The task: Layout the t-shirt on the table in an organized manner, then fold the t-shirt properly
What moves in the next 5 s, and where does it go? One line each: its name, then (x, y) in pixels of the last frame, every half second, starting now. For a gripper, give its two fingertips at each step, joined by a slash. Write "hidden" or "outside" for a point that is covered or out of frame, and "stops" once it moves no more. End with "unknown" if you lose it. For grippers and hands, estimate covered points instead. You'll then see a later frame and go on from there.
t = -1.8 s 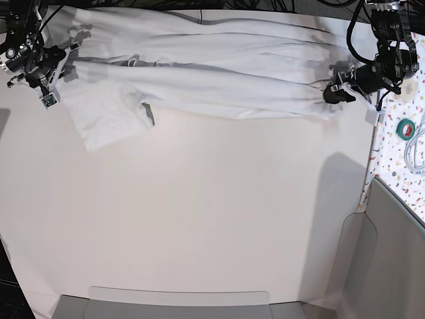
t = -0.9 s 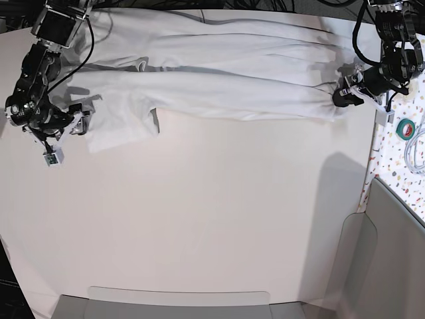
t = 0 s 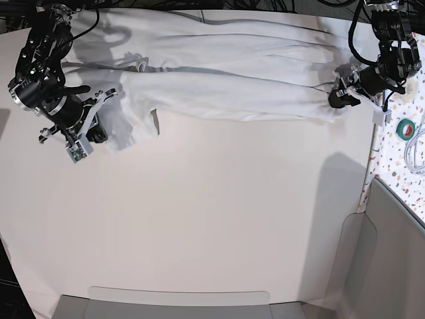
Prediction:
white t-shirt: (187, 69) (192, 66) (193, 64) (193, 64) (195, 65) (201, 65) stops
robot's left gripper: (342, 102)/(334, 105) (340, 102)/(333, 105) (340, 102)/(333, 105) (340, 102)/(333, 105) (348, 102)/(340, 105) (376, 99)/(366, 105) (375, 89)/(365, 95) (376, 79)/(369, 85) (359, 70)/(351, 75) (342, 72)/(334, 76) (326, 72)/(323, 74)
robot's right gripper: (104, 131)/(103, 131) (160, 80)/(160, 81) (175, 38)/(175, 38) (167, 27)/(166, 28) (164, 31)/(154, 55) (167, 43)/(155, 68) (169, 48)/(156, 73) (158, 50)/(144, 73) stops

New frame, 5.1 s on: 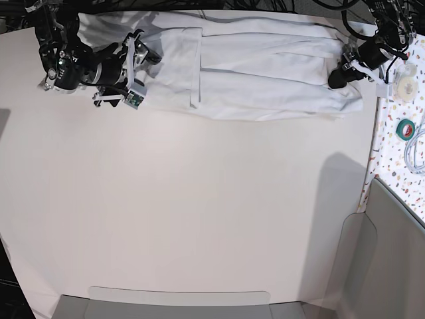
white t-shirt: (201, 65) (184, 64) (182, 66) (169, 67) (152, 69) (137, 70) (130, 68) (130, 68) (130, 68) stops
robot's left gripper: (324, 72)/(323, 72) (317, 74)/(316, 74) (317, 89)/(315, 88) (271, 87)/(270, 86) (219, 103)/(218, 102) (184, 103)/(183, 102) (161, 88)/(159, 86) (158, 102)/(157, 100) (152, 96)/(151, 95) (146, 85)/(145, 83) (145, 91)/(144, 90)
robot's right gripper: (154, 56)/(140, 78) (142, 91)/(122, 106) (73, 115)/(51, 118) (4, 88)/outside (12, 69)/outside (17, 65)/outside (17, 65)/outside (17, 65)/outside (21, 64)/(3, 57) stops

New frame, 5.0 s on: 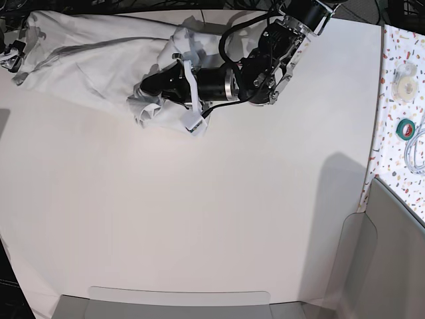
robot's left gripper: (145, 92)/(144, 90) (138, 88)/(130, 76) (164, 122)/(158, 116) (178, 95)/(177, 95) (182, 85)/(182, 84) (172, 63)/(172, 62) (156, 56)/(156, 56) (163, 71)/(163, 71) (179, 93)/(179, 92) (193, 100)/(192, 99) (196, 97)/(195, 96)
robot's right gripper: (21, 65)/(3, 57) (21, 65)/(3, 58) (21, 66)/(3, 58) (20, 67)/(3, 60) (20, 67)/(3, 60) (22, 67)/(4, 61) (25, 71)/(7, 65) (26, 70)/(7, 64) (25, 78)/(7, 71) (23, 85)/(5, 78) (17, 97)/outside

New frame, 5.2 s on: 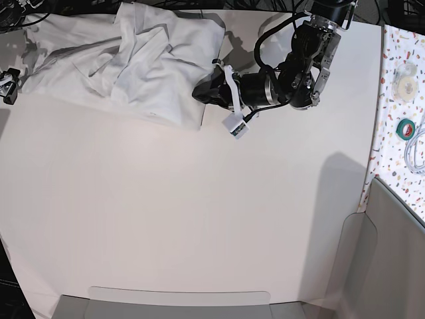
white t-shirt: (127, 64) (127, 64) (127, 64) (127, 64) (126, 64) (131, 66) (137, 71) (157, 79) (175, 94) (187, 102) (191, 103)
robot's left gripper: (195, 98)/(195, 98) (195, 98)/(195, 98) (195, 98)/(195, 98) (195, 98)/(195, 98) (196, 98)/(195, 98) (216, 90)/(215, 90) (243, 67)/(243, 67) (231, 74)/(231, 74) (231, 77)/(231, 77) (226, 83)/(226, 83) (226, 83)/(226, 83)
robot's right gripper: (17, 97)/outside (13, 97)/outside (16, 68)/(1, 62) (40, 55)/(26, 51) (60, 61)/(46, 59) (62, 64)/(60, 63) (64, 82)/(62, 82) (86, 101)/(83, 102) (135, 115)/(132, 117) (188, 117)/(185, 120) (192, 109)/(190, 112)

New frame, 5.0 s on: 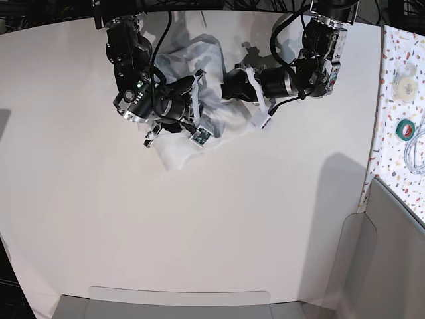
white t-shirt: (191, 103) (189, 106) (184, 106) (181, 106) (181, 106) (181, 106) (181, 106) (181, 106) (178, 109) (169, 116) (164, 122)
robot's left gripper: (226, 83)/(226, 83) (225, 84)/(224, 84) (225, 84)/(224, 84) (225, 91)/(225, 91) (260, 111)/(260, 111) (264, 93)/(264, 93) (243, 103)/(243, 103) (243, 108)/(242, 108) (235, 121)/(235, 121) (208, 150)/(208, 150) (164, 165)/(164, 165)
robot's right gripper: (192, 109)/(190, 112) (205, 102)/(191, 120) (243, 108)/(228, 131) (148, 157)/(129, 165) (122, 134)/(105, 137) (74, 113)/(71, 114) (81, 124)/(81, 124) (93, 125)/(93, 125) (105, 106)/(104, 106) (109, 90)/(109, 90) (162, 78)/(162, 78)

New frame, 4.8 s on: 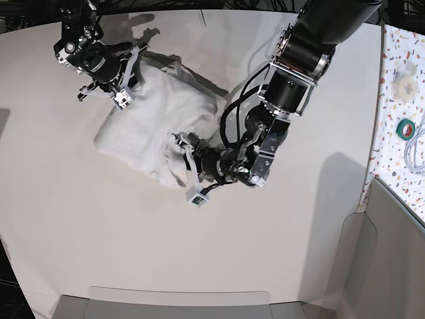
white t-shirt: (163, 119) (165, 126) (167, 131) stops
robot's left gripper: (182, 160)/(181, 160) (158, 174)/(157, 174) (203, 220)/(202, 220) (239, 185)/(238, 185) (243, 168)/(242, 168) (210, 173)/(209, 173) (192, 171)/(191, 171) (171, 156)/(171, 156) (187, 160)/(186, 160) stops
robot's right gripper: (139, 83)/(138, 83) (173, 80)/(173, 80) (174, 97)/(174, 97) (172, 96)/(172, 96) (122, 123)/(122, 123) (118, 114)/(118, 114) (118, 117)/(118, 118) (120, 117)/(120, 117) (101, 95)/(101, 94) (96, 115)/(96, 115) (143, 134)/(143, 134)

